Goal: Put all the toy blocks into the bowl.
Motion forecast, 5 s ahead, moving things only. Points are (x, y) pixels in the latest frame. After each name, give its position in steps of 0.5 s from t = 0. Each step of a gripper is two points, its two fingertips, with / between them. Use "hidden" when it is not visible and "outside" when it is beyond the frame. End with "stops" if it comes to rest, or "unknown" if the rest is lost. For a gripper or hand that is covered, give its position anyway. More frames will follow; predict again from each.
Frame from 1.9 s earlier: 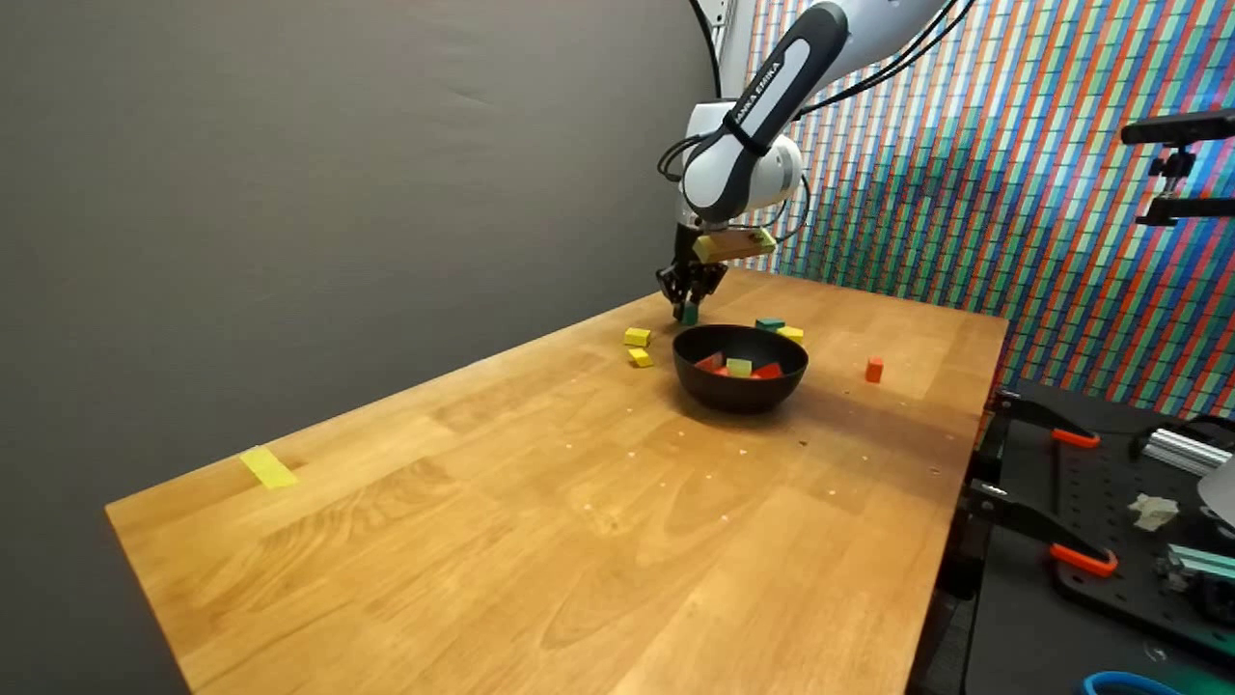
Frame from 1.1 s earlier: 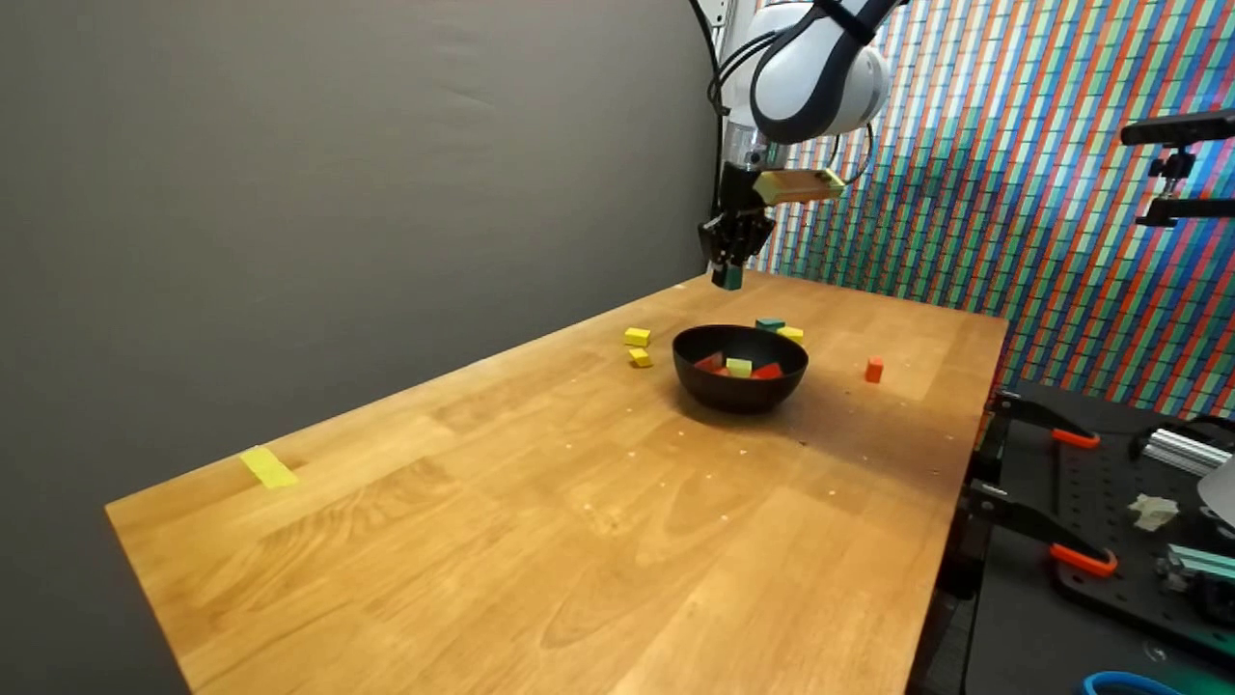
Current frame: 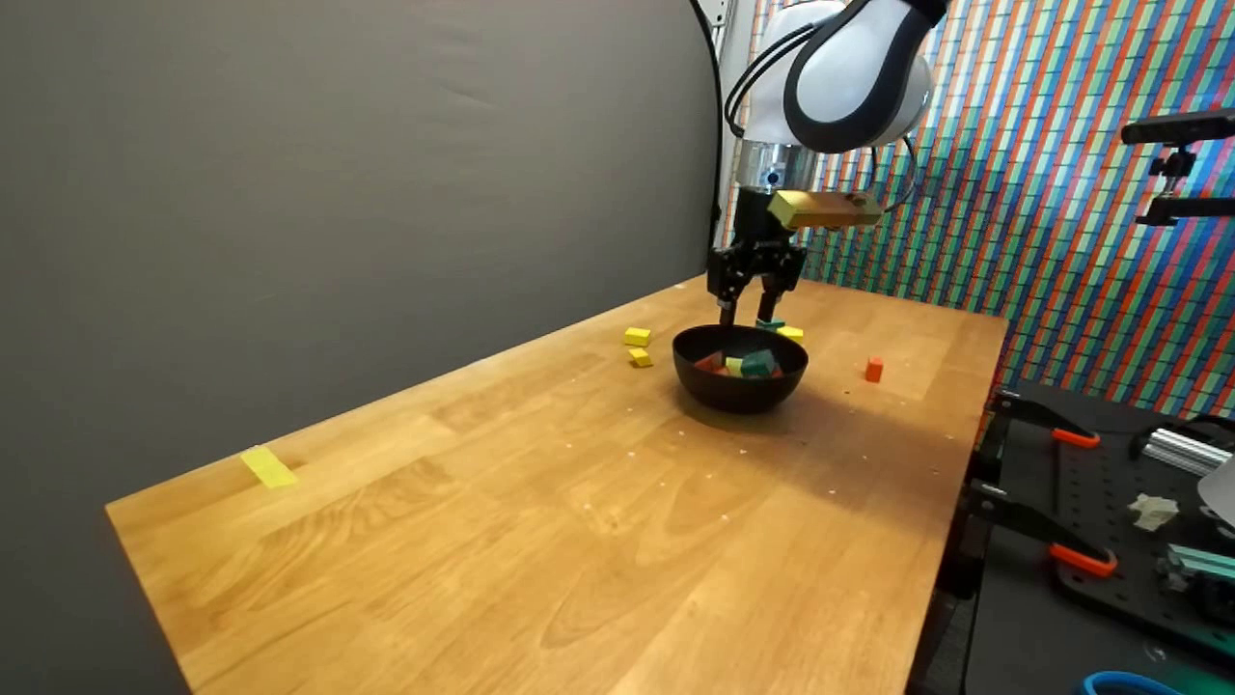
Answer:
yellow pentagonal block: (789, 336) (789, 336) (789, 336) (789, 336) (789, 336) (789, 336) (788, 335) (786, 335) (784, 334) (778, 310) (754, 289)
gripper: (761, 321)/(728, 326) (813, 277)/(760, 276) (838, 305)/(783, 303) (816, 319)/(761, 312) (807, 333)/(753, 326) (810, 316)/(760, 313) (813, 293)/(768, 294) (820, 332)/(772, 335) (792, 345)/(767, 345) (790, 330)/(766, 330) (765, 277)/(743, 278)

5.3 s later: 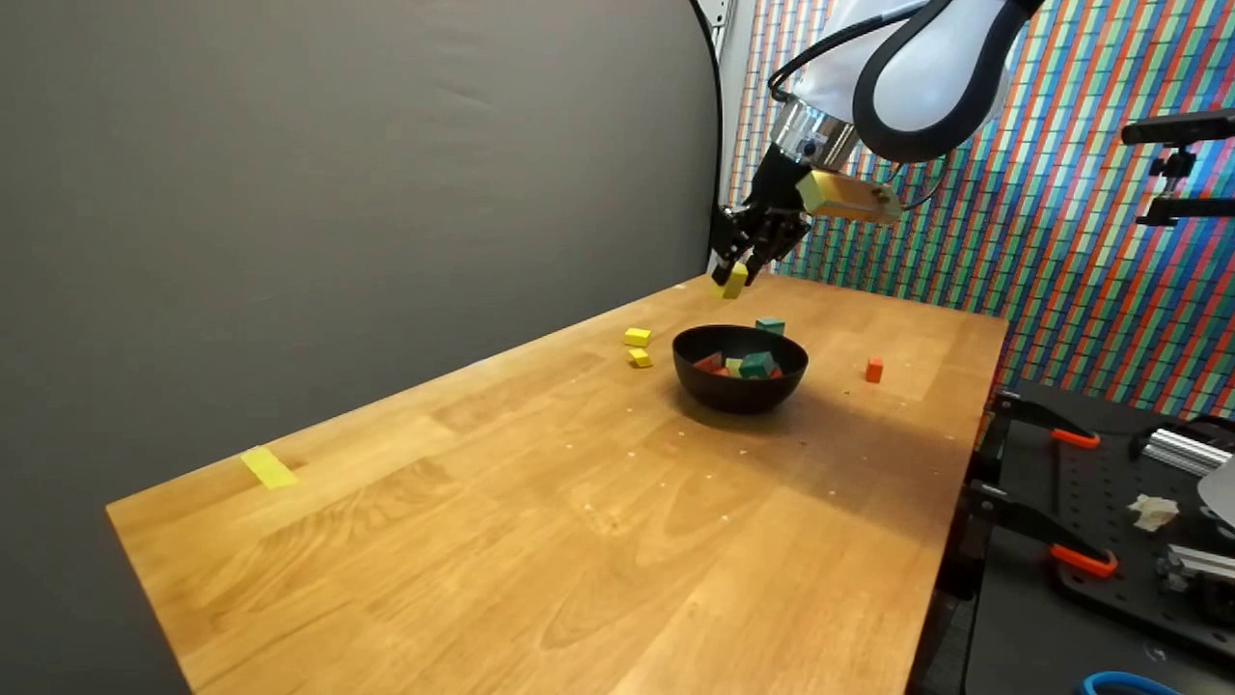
yellow pentagonal block: (733, 280) (727, 313) (745, 346) stops
gripper: (741, 282)/(718, 282) (738, 314)/(711, 314) (818, 310)/(765, 307) (825, 313)/(773, 305) (801, 321)/(751, 319) (782, 306)/(738, 306) (783, 319)/(738, 319) (782, 326)/(736, 324) (788, 326)/(742, 324) (793, 332)/(748, 329) (778, 342)/(757, 339)

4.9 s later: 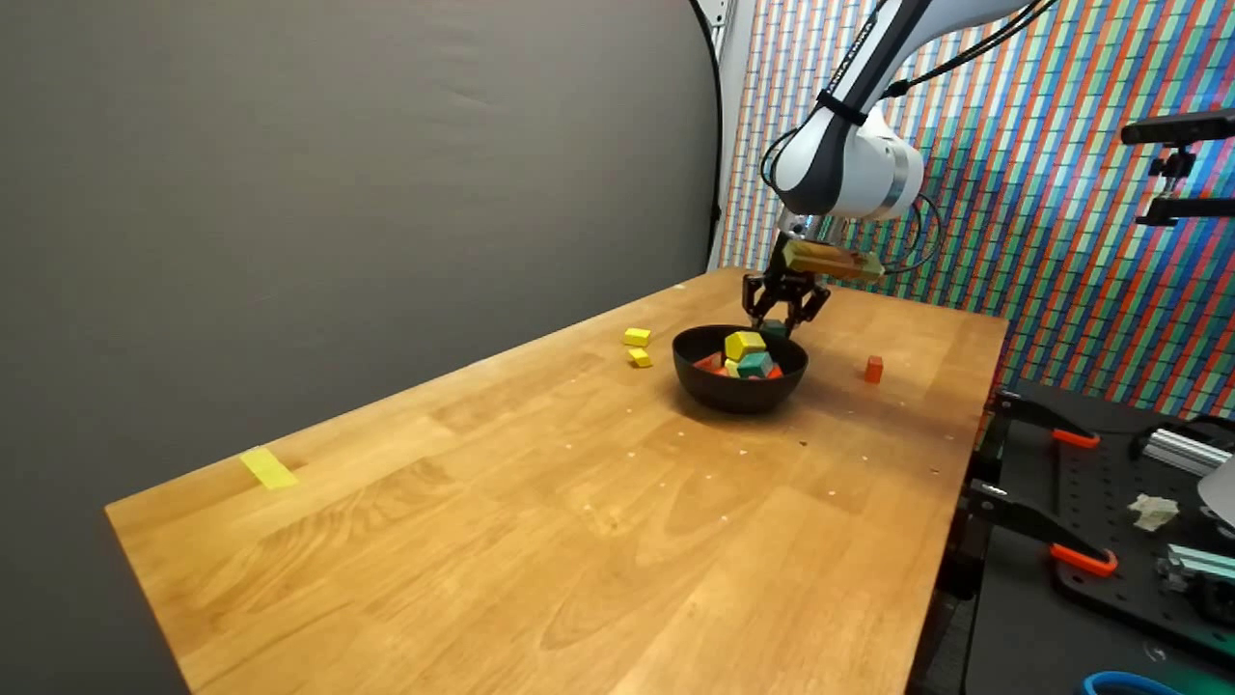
large green cube: (772, 332) (766, 323) (758, 276) (719, 327) (700, 346) stops
small red block: (874, 371) (874, 371) (874, 371) (874, 371) (874, 371) (874, 371) (874, 371) (874, 371) (874, 371) (868, 369) (839, 360)
gripper: (782, 341)/(753, 338) (768, 333)/(751, 330) (756, 287)/(739, 284) (730, 303)/(705, 296) (788, 335)/(730, 318) (878, 325)/(821, 305) (908, 334)/(849, 316) (890, 340)/(832, 320) (893, 365)/(834, 344) (883, 369)/(829, 350) (851, 371)/(832, 364)

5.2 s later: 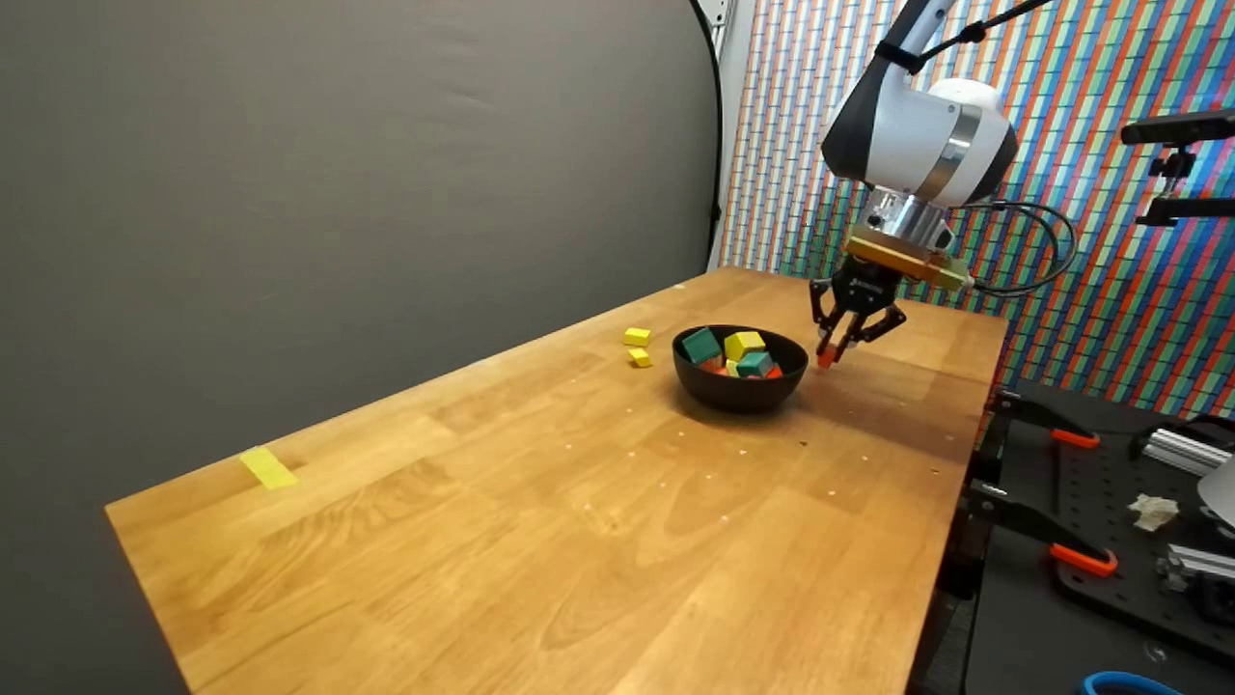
small red block: (826, 355) (787, 344) (748, 333) (721, 337) (719, 361) stops
gripper: (832, 360)/(819, 355) (800, 285)/(788, 279) (731, 270)/(720, 263) (729, 349)/(713, 338) (735, 352)/(705, 332) (779, 321)/(728, 304) (820, 299)/(767, 282) (824, 296)/(775, 285) (843, 272)/(814, 281) (840, 249)/(819, 264) (780, 247)/(781, 276)

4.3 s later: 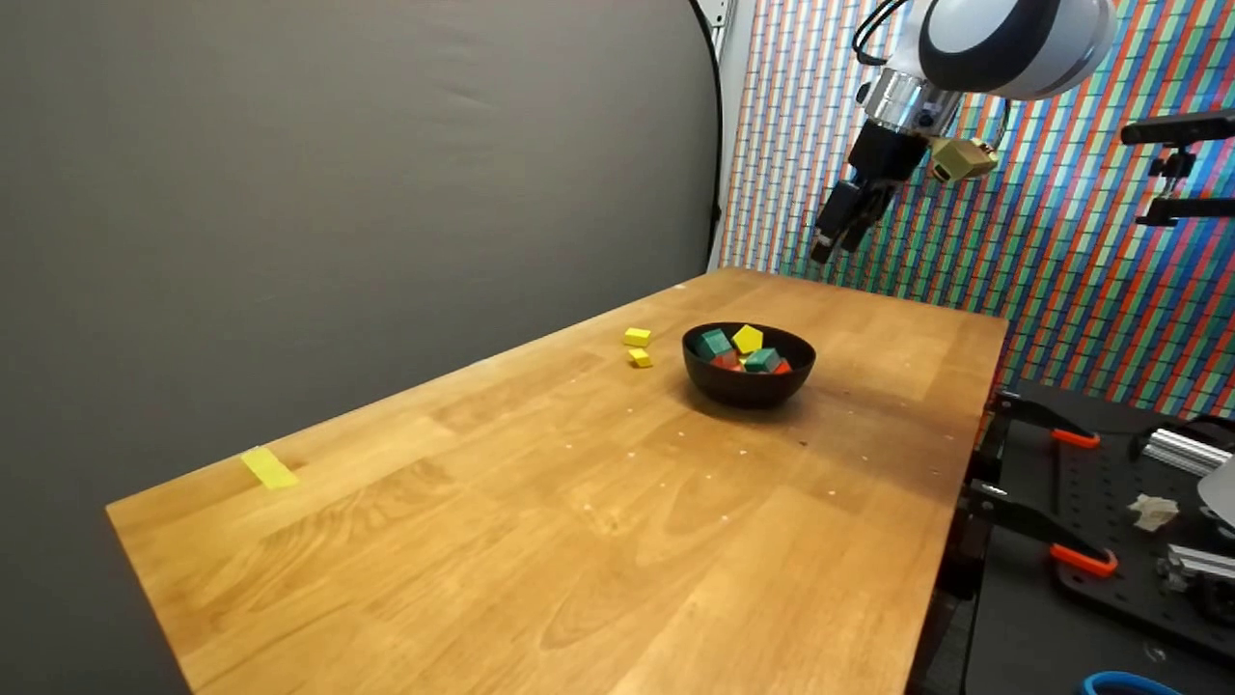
yellow rectangular block: (637, 336) (637, 336) (637, 336) (637, 336) (637, 336) (637, 336) (645, 330) (677, 310) (709, 296) (746, 332) (783, 367)
gripper: (844, 251)/(818, 262) (816, 237)/(807, 261) (745, 281)/(755, 312) (672, 287)/(676, 318) (628, 288)/(622, 317) (638, 312)/(632, 341) (639, 331)/(636, 348) (661, 323)/(659, 334) (712, 296)/(710, 305) (804, 329)/(803, 339) (824, 302)/(814, 314)

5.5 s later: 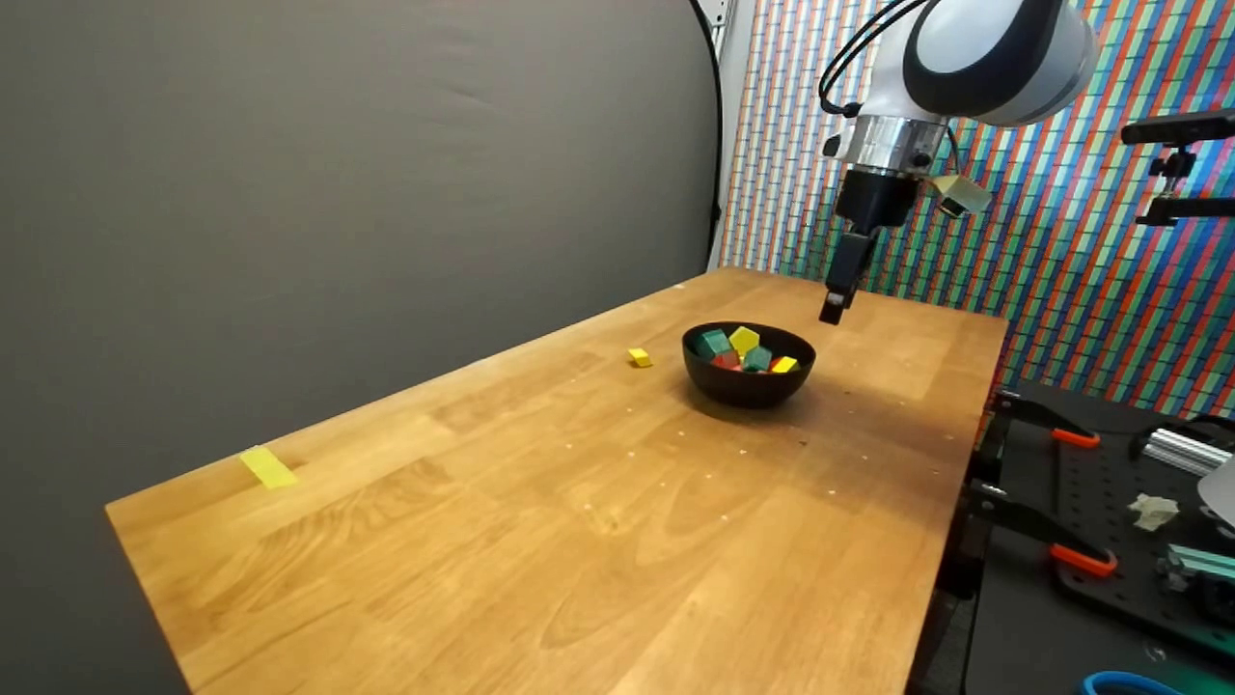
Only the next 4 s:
yellow wedge block: (639, 357) (639, 357) (639, 357) (639, 357) (639, 357) (644, 352) (643, 307) (702, 319) (737, 326)
gripper: (839, 307)/(829, 323) (761, 254)/(755, 276) (692, 289)/(684, 311) (655, 319)/(647, 342) (637, 349)/(631, 365) (639, 354)/(636, 362) (633, 304)/(632, 314) (700, 296)/(697, 302) (738, 327)/(729, 331)

